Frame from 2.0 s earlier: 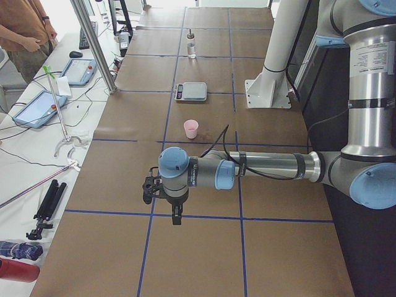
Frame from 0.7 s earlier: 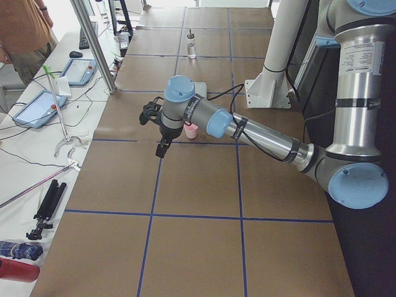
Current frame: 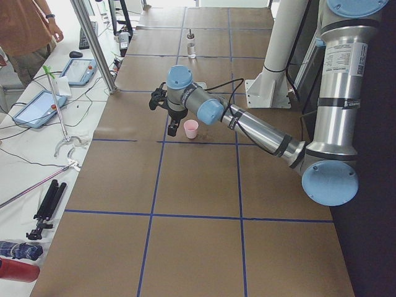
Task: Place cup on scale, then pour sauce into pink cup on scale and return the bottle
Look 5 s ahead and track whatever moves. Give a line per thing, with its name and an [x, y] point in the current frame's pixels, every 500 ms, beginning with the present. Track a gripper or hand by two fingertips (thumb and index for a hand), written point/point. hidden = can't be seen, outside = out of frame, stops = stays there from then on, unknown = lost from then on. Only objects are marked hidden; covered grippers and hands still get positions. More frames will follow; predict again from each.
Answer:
pink cup: [191, 129] [191, 129] [191, 129] [192, 128] [194, 128] [195, 126] [195, 109] [194, 89] [192, 77] [191, 78] [191, 80]
human hand on the left: [6, 62]/[4, 66] [33, 64]/[30, 68] [39, 50]/[37, 55] [39, 48]/[36, 53] [35, 58]/[33, 63] [32, 68]/[30, 73] [31, 73]/[30, 77] [29, 71]/[30, 75] stops
human hand on the right: [56, 39]/[59, 41] [51, 37]/[54, 39] [45, 35]/[47, 38] [40, 40]/[41, 44] [36, 53]/[37, 57] [33, 65]/[34, 69] [32, 70]/[34, 74] [30, 68]/[33, 71] [27, 67]/[31, 69] stops
robot's left gripper: [179, 130]/[182, 114] [190, 129]/[188, 115] [194, 135]/[192, 122] [193, 137]/[191, 124] [198, 138]/[196, 126] [197, 131]/[197, 130] [198, 117]/[198, 117] [196, 90]/[196, 90] [196, 80]/[195, 79] [195, 82]/[195, 82] [196, 84]/[196, 83]

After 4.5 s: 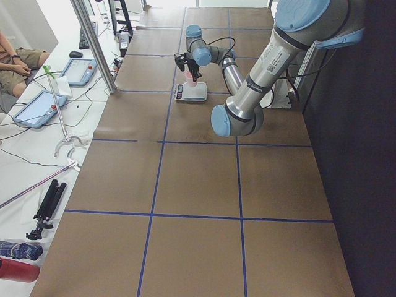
robot's left gripper: [195, 82]/[195, 82] [196, 84]/[196, 83] [195, 84]/[195, 84] [196, 85]/[193, 80] [198, 79]/[192, 68] [195, 81]/[190, 69] [192, 87]/[189, 75] [192, 90]/[190, 78] [187, 100]/[189, 87] [172, 116]/[181, 106] [164, 133]/[176, 123]
robot's right gripper: outside outside outside outside outside [203, 4]/outside [206, 11]/[207, 7] [207, 18]/[208, 13] [207, 28]/[208, 22] [205, 34]/[206, 27] [204, 41]/[204, 34]

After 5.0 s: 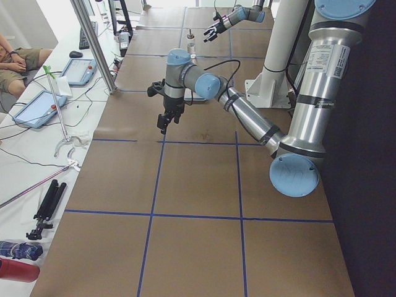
clear glass sauce bottle: [191, 46] [191, 46] [191, 46] [191, 46] [191, 46] [191, 46] [191, 46] [187, 41] stops
robot's left gripper: [164, 134]/[176, 124] [162, 137]/[174, 128] [162, 138]/[174, 128] [161, 138]/[173, 128] [161, 138]/[173, 128] [161, 138]/[173, 128] [160, 138]/[173, 128] [159, 137]/[171, 127] [159, 137]/[171, 127] [154, 143]/[167, 133] [142, 170]/[159, 159]
robot's right gripper: [204, 41]/[204, 34] [201, 48]/[201, 41] [200, 48]/[200, 41] [198, 47]/[198, 39] [192, 49]/[192, 41] [189, 48]/[190, 40] [187, 48]/[187, 42] [184, 44]/[184, 39] [180, 40]/[180, 33] [180, 44]/[179, 36] [183, 47]/[181, 37]

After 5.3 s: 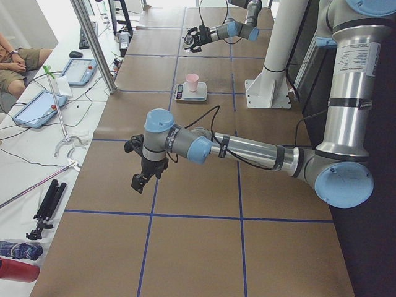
clear glass sauce bottle: [188, 41] [189, 43] [190, 46] [190, 49] [189, 52] stops
robot's left gripper: [140, 192]/[157, 180] [145, 209]/[161, 193] [147, 212]/[162, 196] stops

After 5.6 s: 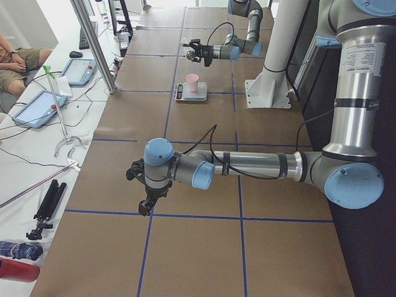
clear glass sauce bottle: [190, 53] [189, 51] [188, 48] [186, 44] [185, 40] [185, 38] [187, 40] [189, 42] [190, 44] stops
robot's right gripper: [184, 56]/[183, 47] [185, 57]/[183, 46] [183, 53]/[182, 44] [177, 43]/[178, 37] [177, 40]/[180, 35] [181, 39]/[184, 35] [183, 42]/[186, 37] [185, 44]/[187, 39] [186, 46]/[188, 41] stops

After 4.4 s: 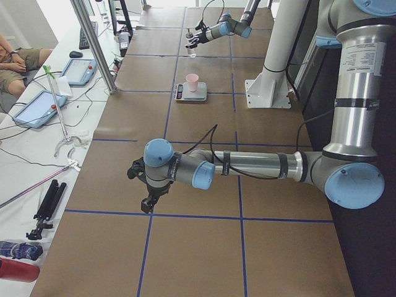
robot's right gripper: [186, 47]/[189, 42] [187, 48]/[189, 43] [187, 47]/[190, 42] [187, 47]/[191, 40] [188, 46]/[191, 39] [196, 45]/[199, 39] [205, 40]/[207, 33] [205, 23]/[207, 15] [200, 11]/[201, 1] outside outside

